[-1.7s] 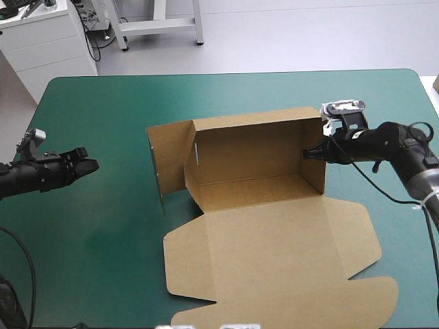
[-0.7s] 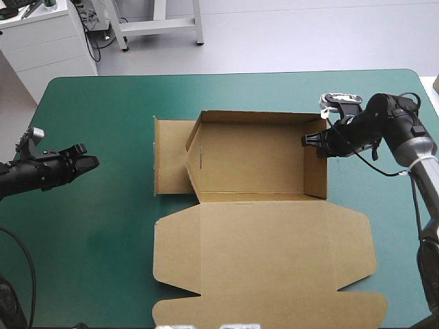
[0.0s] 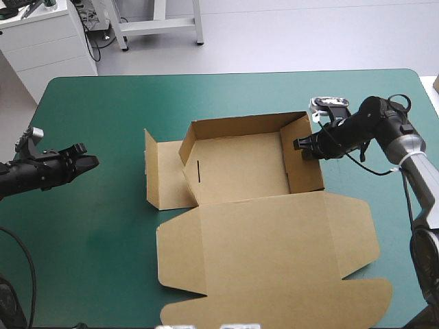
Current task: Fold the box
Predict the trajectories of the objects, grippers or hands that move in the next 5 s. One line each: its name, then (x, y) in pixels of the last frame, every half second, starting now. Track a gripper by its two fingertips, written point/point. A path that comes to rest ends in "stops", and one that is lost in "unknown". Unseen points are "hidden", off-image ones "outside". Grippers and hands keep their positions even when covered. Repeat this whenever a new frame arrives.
brown cardboard box: (266, 228) (265, 228) (264, 228) (263, 228) (264, 228) (264, 227) (273, 218) (259, 203) (250, 200) (258, 199) (263, 199)
left gripper: (97, 159)/(99, 163) (97, 159)/(99, 163) (97, 159)/(99, 163) (97, 159)/(98, 163) (97, 158)/(98, 163) (97, 158)/(98, 163) (97, 157)/(99, 162) (100, 161)/(102, 165) (123, 168)/(124, 171) (159, 158)/(160, 162) (178, 150)/(179, 155)
right gripper: (305, 158)/(314, 156) (302, 158)/(319, 156) (300, 159)/(324, 155) (296, 162)/(326, 157) (298, 165)/(322, 161) (305, 164)/(316, 162) (318, 152)/(325, 151) (327, 138)/(334, 137) stops

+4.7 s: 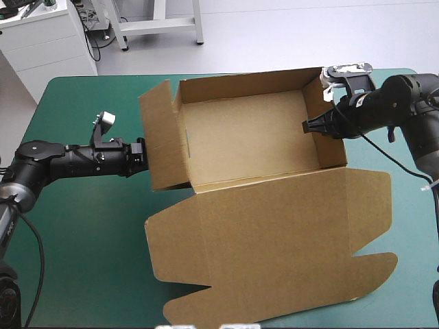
brown cardboard box: (262, 199) (263, 199) (264, 199) (265, 200) (260, 200) (256, 201) (253, 201) (252, 202) (252, 205) (251, 210) (252, 217)
left gripper: (174, 152)/(174, 156) (181, 149)/(181, 154) (188, 145)/(188, 151) (194, 142)/(194, 149) (196, 141)/(197, 148) (199, 140)/(200, 147) (199, 140)/(201, 146) (188, 139)/(192, 145) (181, 143)/(186, 147) (178, 149)/(184, 151) (179, 156)/(184, 158)
right gripper: (328, 136)/(334, 135) (328, 137)/(334, 135) (327, 137)/(334, 136) (326, 137)/(332, 136) (320, 139)/(326, 138) (314, 141)/(320, 139) (311, 141)/(317, 140) (312, 142)/(319, 140) (312, 144)/(318, 143) (308, 148)/(315, 147) (306, 155)/(312, 154)

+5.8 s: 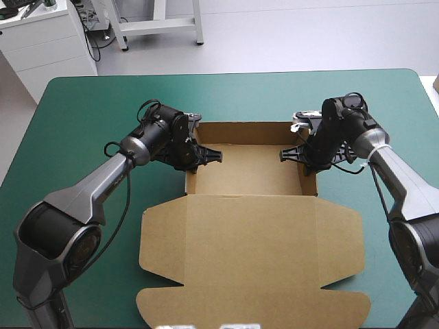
brown cardboard box: (251, 233) (249, 233) (248, 229) (248, 229) (248, 229) (248, 228) (283, 200) (317, 171) (349, 164) (369, 181) (372, 182)
left gripper: (188, 171)/(194, 172) (174, 168)/(203, 171) (162, 157)/(193, 162) (158, 110)/(190, 113) (106, 147)/(133, 157) (74, 225)/(107, 227) (72, 232)/(104, 234) (70, 240)/(101, 241) (68, 243)/(97, 244) (65, 239)/(95, 240) (65, 232)/(93, 232)
right gripper: (306, 175)/(312, 174) (300, 175)/(330, 173) (295, 161)/(328, 159) (296, 138)/(328, 134) (295, 149)/(327, 145) (277, 165)/(309, 161) (325, 143)/(347, 141) (373, 122)/(385, 121) (416, 121)/(420, 122) (436, 141)/(438, 145) (429, 137)/(438, 147)

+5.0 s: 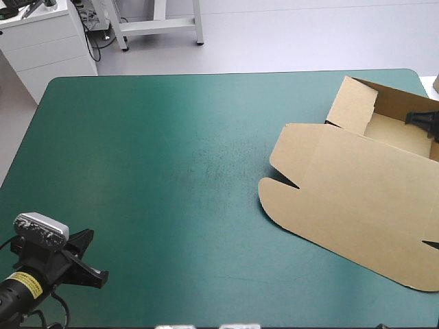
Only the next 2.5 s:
left gripper: (64, 232)/(93, 232) (70, 230)/(98, 230) (75, 238)/(102, 239) (94, 247)/(98, 249) stops
right gripper: (429, 137)/(438, 147) (398, 197)/(428, 199) (379, 240)/(411, 243) (363, 241)/(368, 240) (362, 244)/(368, 242) (365, 250)/(370, 249)

